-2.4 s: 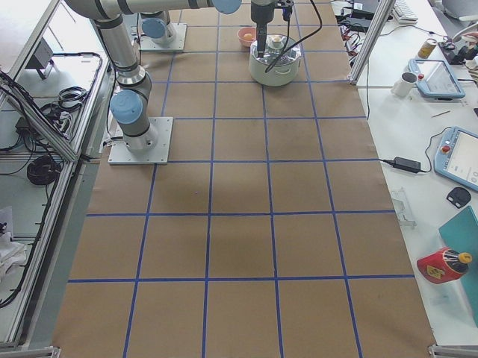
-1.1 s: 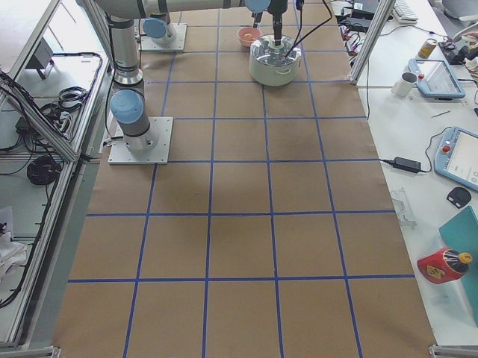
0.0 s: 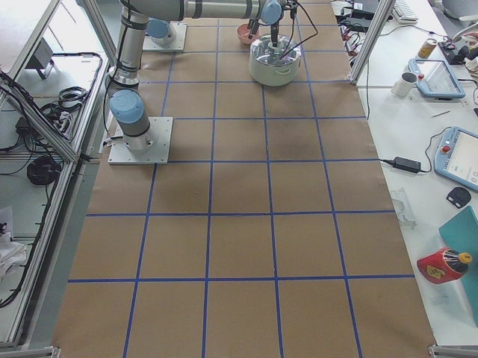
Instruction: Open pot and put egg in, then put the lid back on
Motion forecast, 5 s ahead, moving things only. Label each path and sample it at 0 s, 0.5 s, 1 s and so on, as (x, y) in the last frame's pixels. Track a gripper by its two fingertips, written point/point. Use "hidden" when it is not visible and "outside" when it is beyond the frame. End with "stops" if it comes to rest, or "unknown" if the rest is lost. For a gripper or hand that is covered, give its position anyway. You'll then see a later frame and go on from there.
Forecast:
glass pot lid: (275, 49) (275, 49) (275, 49) (278, 45) (284, 45) (287, 55) (286, 70) (284, 85) stops
robot's left gripper: (248, 29)/(250, 38) (250, 26)/(252, 35) (248, 28)/(249, 37) (248, 28)/(249, 37) (246, 30)/(248, 40) (246, 32)/(247, 40) (247, 34)/(247, 39) (249, 26)/(250, 30) (263, 18)/(265, 21) (272, 38)/(275, 42) (271, 53)/(274, 57)
robot's right gripper: (276, 34)/(275, 47) (275, 36)/(275, 49) (275, 38)/(275, 48) (277, 36)/(277, 43) (283, 31)/(284, 39) (287, 46)/(289, 54) (284, 66)/(287, 75) (283, 71)/(286, 80) stops

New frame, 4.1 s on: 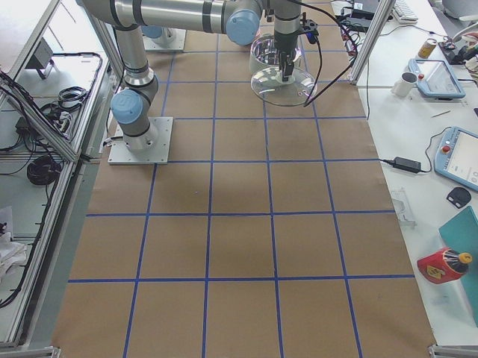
glass pot lid: (283, 87) (283, 87) (282, 87) (282, 87) (281, 71) (280, 55) (277, 46) (273, 42) (273, 44) stops
robot's left gripper: (268, 19)/(270, 23) (272, 44)/(275, 48) (271, 54)/(274, 58) (270, 52)/(274, 57) (263, 29)/(269, 37) (241, 7)/(245, 16) outside/(240, 4) outside stops
robot's right gripper: (283, 72)/(286, 81) (282, 72)/(285, 81) (281, 73)/(284, 81) (281, 72)/(284, 81) (281, 63)/(283, 71) (280, 41)/(280, 49) (278, 33)/(277, 42) (274, 33)/(273, 40) (272, 36)/(271, 43) stops

